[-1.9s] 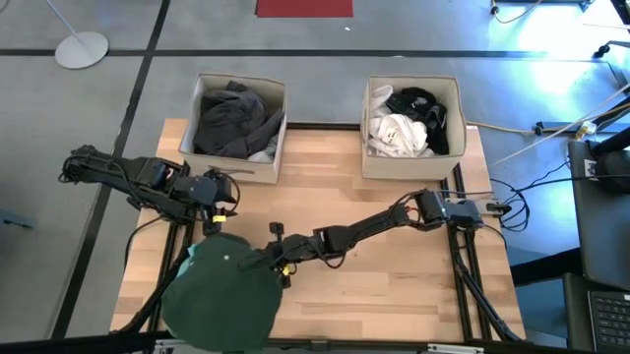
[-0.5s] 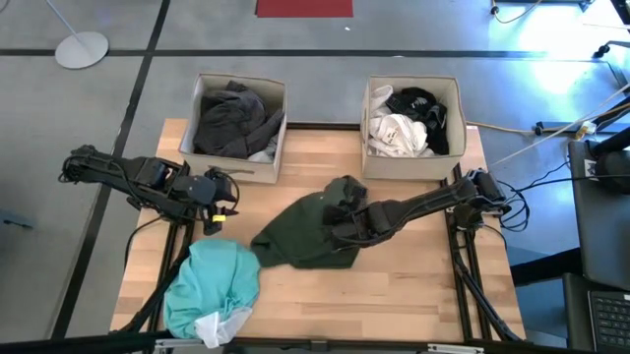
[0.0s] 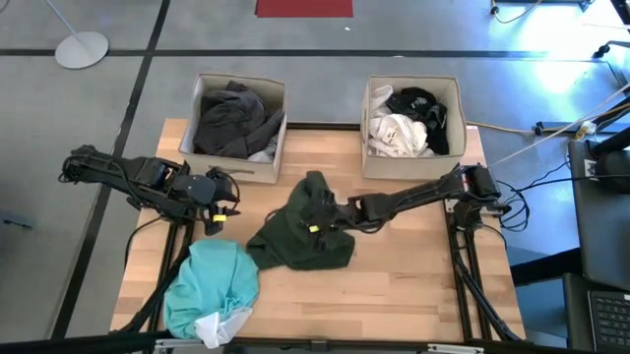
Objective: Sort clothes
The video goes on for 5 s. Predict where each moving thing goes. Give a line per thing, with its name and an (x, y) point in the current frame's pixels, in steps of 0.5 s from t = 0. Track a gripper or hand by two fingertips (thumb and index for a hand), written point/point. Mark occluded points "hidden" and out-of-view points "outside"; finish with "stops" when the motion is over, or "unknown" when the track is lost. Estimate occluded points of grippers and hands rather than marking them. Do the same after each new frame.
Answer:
dark green garment: (303, 229) (302, 229) (302, 228) (307, 226) (307, 217) (291, 188) (270, 116) (256, 105) (249, 112) (243, 120) (239, 123)
robot's left gripper: (239, 202)/(239, 212) (239, 202)/(239, 212) (239, 202)/(239, 212) (240, 202)/(240, 212) (235, 195)/(234, 206) (228, 179)/(229, 190) (230, 167)/(232, 178) (231, 163)/(232, 174) (231, 163)/(232, 175) (229, 167)/(231, 178) (227, 157)/(231, 168)
robot's right gripper: (299, 226)/(300, 221) (296, 246)/(301, 222) (303, 239)/(306, 224) (307, 228)/(308, 225) (304, 216)/(305, 213) (289, 181)/(290, 178) (272, 101)/(274, 97) (265, 82)/(267, 79) (245, 104)/(249, 97) (248, 113)/(256, 97) (246, 108)/(255, 91)

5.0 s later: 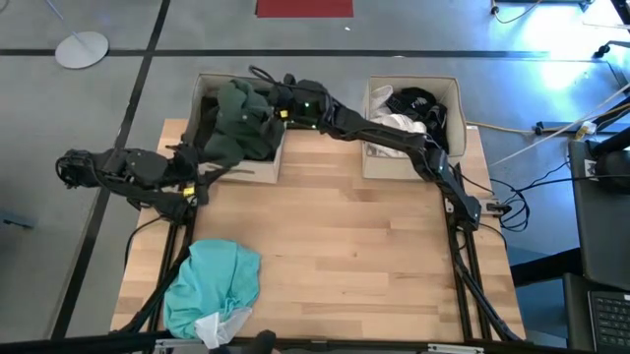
turquoise garment with white lining: (212, 290) (212, 290) (212, 290) (212, 290) (212, 290) (210, 292) (210, 291) (220, 279) (245, 269) (274, 260) (275, 258)
robot's left gripper: (227, 157)/(231, 168) (232, 160)/(235, 171) (223, 171)/(227, 180) stops
robot's right gripper: (246, 108)/(255, 91) (269, 147)/(273, 127) (258, 231)/(256, 210) (243, 262)/(242, 243) (235, 265)/(237, 247) (234, 270)/(236, 253) (236, 265)/(236, 262) (246, 257)/(246, 255) (285, 246)/(285, 245) (322, 252)/(322, 250) (319, 276)/(322, 262)

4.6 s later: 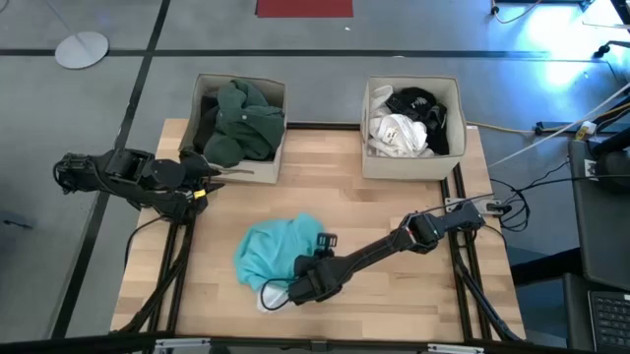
turquoise garment with white lining: (280, 259) (273, 258) (267, 258) (265, 256) (267, 251) (280, 237) (286, 194) (257, 136) (240, 100) (248, 106) (247, 116)
human hand: outside outside outside outside outside outside outside outside (264, 345)/(273, 335) (265, 322)/(273, 309) (261, 328)/(269, 317)
robot's left gripper: (221, 174)/(224, 184) (221, 174)/(224, 184) (221, 174)/(224, 184) (221, 175)/(224, 184) (220, 175)/(223, 184) (221, 174)/(224, 184) (226, 169)/(229, 179) (224, 161)/(227, 171) (218, 155)/(221, 166) (219, 153)/(222, 164) (215, 140)/(220, 150)
robot's right gripper: (321, 257)/(321, 255) (318, 278)/(323, 261) (278, 278)/(284, 251) (272, 262)/(280, 240) (287, 250)/(289, 242) (295, 233)/(295, 230) (288, 194)/(288, 190) (267, 130)/(268, 126) (249, 82)/(250, 78) (256, 101)/(257, 98) (251, 115)/(252, 112)

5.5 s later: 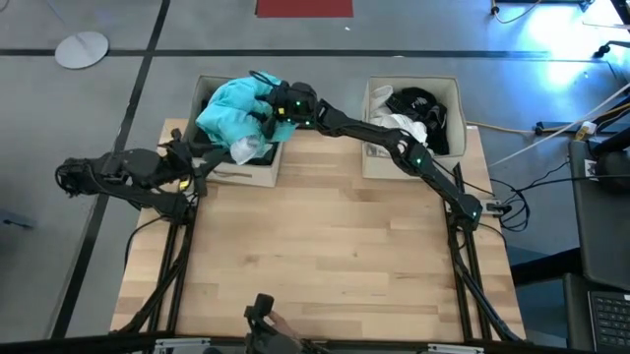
human hand: (262, 325)/(270, 313) (282, 342)/(291, 331) outside outside outside outside outside outside outside outside outside
robot's left gripper: (220, 146)/(225, 156) (215, 150)/(219, 160) (229, 163)/(230, 172) (245, 178)/(246, 187) (246, 181)/(247, 185) (246, 186)/(246, 186) (238, 184)/(238, 184) (238, 187)/(238, 187) (245, 192)/(245, 192) (247, 205)/(247, 205) (248, 206)/(248, 207)
robot's right gripper: (248, 113)/(254, 99) (261, 105)/(269, 88) (290, 136)/(296, 119) (306, 198)/(307, 184) (329, 207)/(330, 198) (357, 207)/(357, 206) (379, 207)/(379, 207) (391, 207)/(391, 207) stops

